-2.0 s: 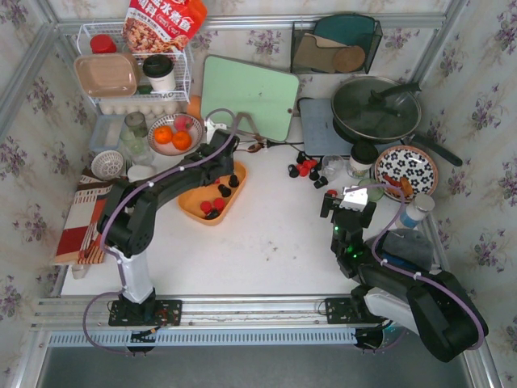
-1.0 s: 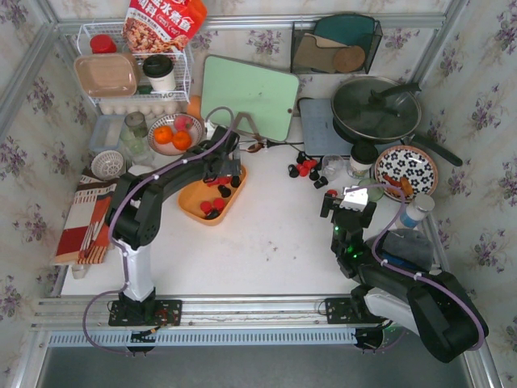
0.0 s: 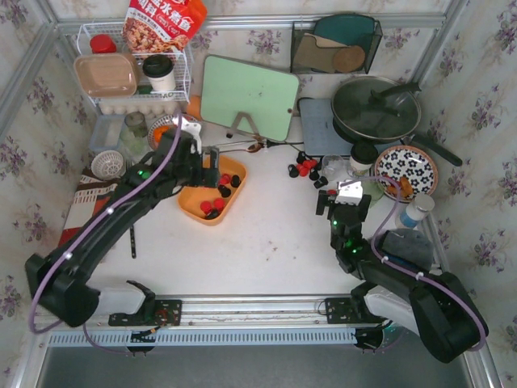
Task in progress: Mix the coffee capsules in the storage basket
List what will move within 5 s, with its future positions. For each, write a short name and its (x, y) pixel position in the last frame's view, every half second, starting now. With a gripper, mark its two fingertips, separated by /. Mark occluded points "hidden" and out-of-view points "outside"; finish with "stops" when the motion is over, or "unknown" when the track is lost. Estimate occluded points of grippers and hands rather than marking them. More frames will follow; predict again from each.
red coffee capsule: (331, 194) hidden hidden hidden hidden hidden hidden hidden hidden hidden (212, 196)
robot's left gripper: (191, 172)/(219, 176) (166, 188)/(196, 197) (158, 188)/(189, 196) (156, 188)/(187, 197) stops
robot's right gripper: (327, 194)/(356, 197) (319, 185)/(348, 186) (319, 177)/(348, 182) (324, 185)/(348, 195) (325, 192)/(343, 200) (324, 195)/(337, 201) (328, 197)/(332, 199) (326, 184)/(333, 186) (262, 173)/(269, 172) (206, 193)/(212, 190) (206, 195)/(220, 186)

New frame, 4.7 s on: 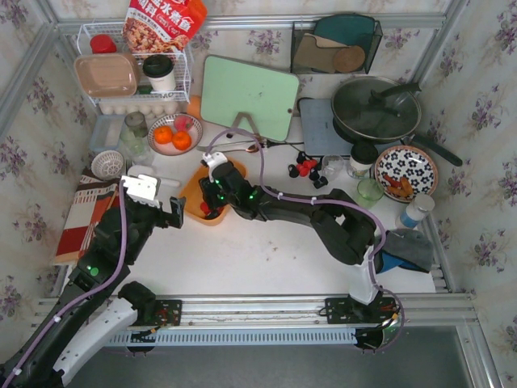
black coffee capsule: (321, 183) (321, 183) hidden hidden hidden hidden hidden hidden hidden hidden (233, 173)
robot's right gripper: (203, 198)/(215, 191) (220, 190)/(234, 182) (287, 174)/(303, 175) (322, 181)/(335, 186) (319, 180)/(330, 185) (317, 181)/(326, 186) (315, 183)/(322, 185) (254, 167)/(261, 166) (222, 170)/(229, 167) (227, 168)/(243, 160) (264, 162)/(280, 159)

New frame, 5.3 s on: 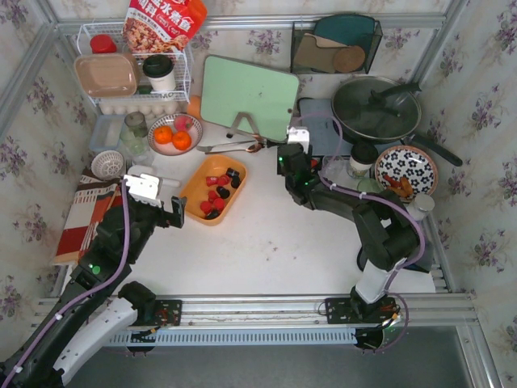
black coffee capsule: hidden hidden hidden hidden hidden hidden (275, 186) (267, 196) (266, 199) hidden hidden
robot's left gripper: (154, 188)/(186, 197) (155, 188)/(186, 197) (155, 188)/(187, 197) (156, 188)/(188, 198) (158, 188)/(189, 198) (194, 189)/(219, 200) (253, 186)/(268, 210) (270, 189)/(278, 213) (272, 196)/(276, 207) (235, 179)/(246, 187) (183, 200)/(196, 199)
robot's right gripper: (285, 160)/(301, 160) (303, 151)/(318, 153) (310, 158)/(324, 161) (311, 168)/(322, 170) (309, 171)/(316, 172) (306, 168)/(314, 169) (277, 181)/(285, 180) (264, 195)/(271, 194) (261, 197)/(270, 195) (269, 177)/(285, 174) (290, 162)/(305, 158)

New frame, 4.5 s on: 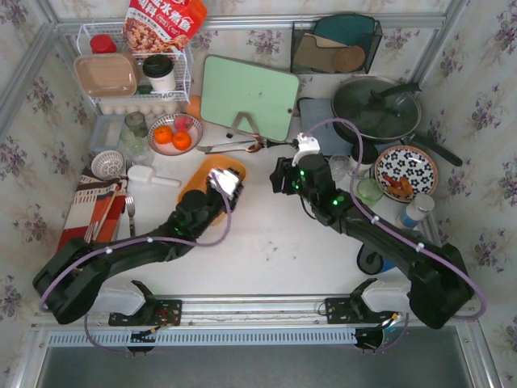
black coffee capsule: hidden hidden (293, 171) hidden hidden hidden hidden hidden (262, 188) (259, 195) (258, 199)
robot's left gripper: (231, 178)/(242, 186) (183, 201)/(196, 199) (180, 202)/(195, 200) (176, 200)/(198, 196) (176, 198)/(197, 194) (176, 198)/(198, 194) (187, 195)/(208, 194) (218, 193)/(236, 202) (250, 193)/(262, 216) (257, 193)/(267, 215) (260, 193)/(269, 213)
robot's right gripper: (271, 175)/(287, 173) (290, 162)/(305, 159) (285, 167)/(299, 162) (285, 169)/(296, 165) (287, 172)/(296, 169) (285, 169)/(295, 166) (286, 165)/(294, 162) (277, 168)/(286, 166) (257, 189)/(265, 186) (255, 199)/(262, 195) (253, 202)/(260, 198)

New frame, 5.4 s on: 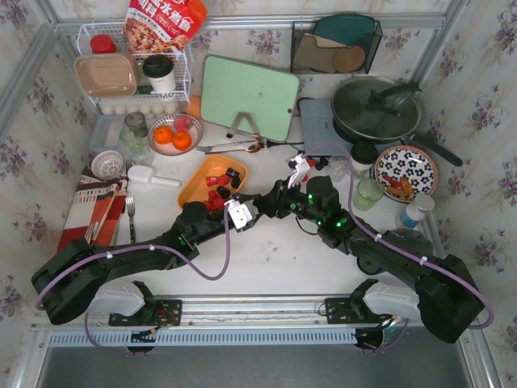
black coffee capsule: (258, 201) hidden hidden hidden hidden hidden hidden hidden hidden hidden (195, 197)
red coffee capsule: (303, 176) hidden (303, 176) (303, 176) (303, 176) (303, 176) (304, 178) (304, 177) (303, 172) (294, 173) (285, 180)
robot's left gripper: (262, 197)/(268, 209) (255, 193)/(263, 204) (202, 180)/(214, 182) (186, 190)/(201, 189) (181, 186)/(203, 183) (181, 185)/(203, 183) (181, 187)/(204, 186) (182, 187)/(205, 187) (198, 184)/(220, 190) (223, 184)/(242, 199) (243, 187)/(257, 209)
robot's right gripper: (253, 202)/(259, 199) (259, 193)/(271, 189) (276, 192)/(292, 190) (285, 201)/(300, 200) (296, 196)/(309, 196) (306, 165)/(318, 167) (299, 172)/(310, 173) (301, 173)/(309, 173) (298, 167)/(305, 167) (284, 170)/(292, 169) (281, 179)/(288, 177)

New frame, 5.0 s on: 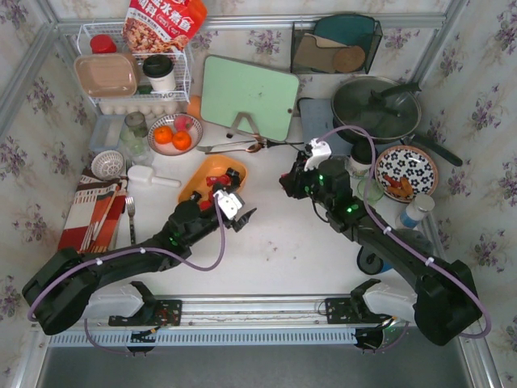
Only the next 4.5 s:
red coffee capsule: (285, 179) (282, 195) (271, 203) (265, 205) (261, 204) (259, 200) (255, 194) hidden hidden (200, 202)
robot's left gripper: (242, 187)/(257, 208) (257, 195)/(267, 220) (265, 196)/(273, 221) (267, 197)/(274, 220) (266, 199)/(271, 214) (261, 194)/(268, 209) (253, 187)/(262, 200) (208, 174)/(222, 176) (193, 186)/(206, 185) (192, 187)/(212, 185)
robot's right gripper: (281, 178)/(288, 176) (276, 195)/(282, 191) (265, 205)/(271, 200) (258, 209)/(264, 204) (257, 208)/(263, 201) (263, 202)/(285, 185) (285, 191)/(313, 182) (286, 194)/(314, 185) (288, 197)/(316, 190) (292, 195)/(320, 192)

